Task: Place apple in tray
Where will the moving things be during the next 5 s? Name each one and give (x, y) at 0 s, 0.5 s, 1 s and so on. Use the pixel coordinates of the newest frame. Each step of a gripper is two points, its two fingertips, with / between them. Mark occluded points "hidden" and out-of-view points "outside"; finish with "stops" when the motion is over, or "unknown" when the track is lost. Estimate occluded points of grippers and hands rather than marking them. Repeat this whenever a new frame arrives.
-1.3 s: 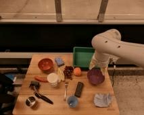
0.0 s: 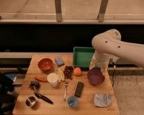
orange-red apple: (77, 72) (77, 72) (77, 72) (77, 72) (77, 72) (77, 72) (77, 72) (77, 72) (78, 72) (78, 72) (79, 68)
robot's right gripper: (92, 68)/(107, 75) (92, 68)/(107, 74) (81, 68)/(96, 70) (73, 68)/(86, 68) (73, 67)/(86, 67) (73, 66)/(86, 67) (73, 70)/(85, 71) (73, 72)/(84, 72) (74, 72)/(85, 72) (76, 73)/(82, 73) (79, 72)/(80, 72)

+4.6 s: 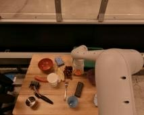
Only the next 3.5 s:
orange-red apple: (78, 72) (79, 67) (81, 63) (82, 59) (83, 61) (84, 62) (83, 61) (82, 62)
robot's right gripper: (77, 73)/(81, 73) (79, 71)/(80, 71) (80, 65)/(81, 65) (83, 61)/(84, 61) (85, 63)/(87, 64) (81, 62)/(90, 65) (79, 61)/(89, 64) (78, 60)/(89, 63)

